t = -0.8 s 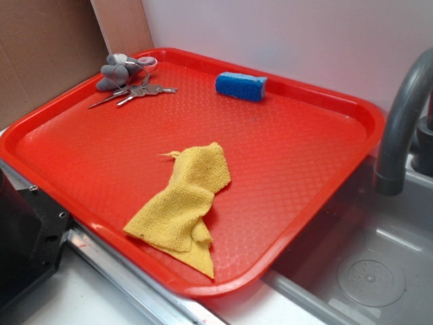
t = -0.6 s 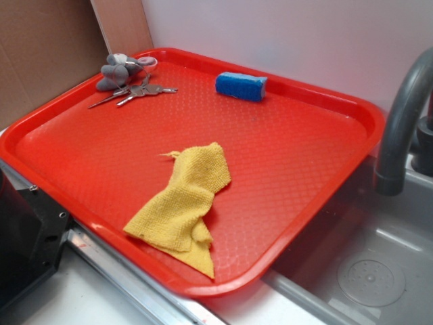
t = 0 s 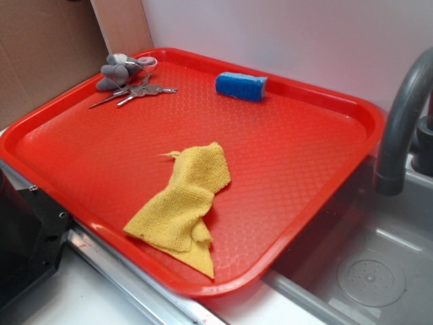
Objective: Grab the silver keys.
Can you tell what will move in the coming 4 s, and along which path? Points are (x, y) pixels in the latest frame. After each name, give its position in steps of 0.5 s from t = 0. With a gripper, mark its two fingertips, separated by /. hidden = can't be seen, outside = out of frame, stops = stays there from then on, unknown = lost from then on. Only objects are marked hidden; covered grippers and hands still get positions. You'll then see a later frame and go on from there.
silver keys: (134, 91) (134, 91) (134, 91) (134, 91) (134, 91) (135, 92) (128, 78) (107, 42) (87, 5)
gray plush toy: (122, 71) (122, 71) (122, 71) (122, 71) (122, 71) (121, 72) (120, 75) (116, 79) (113, 83)
robot's right gripper: outside (109, 30)/(118, 60) (96, 46)/(99, 71) (118, 45)/(122, 70) (132, 60)/(136, 86) (139, 69)/(141, 84) (138, 75)/(138, 83) (122, 43)/(129, 49) outside

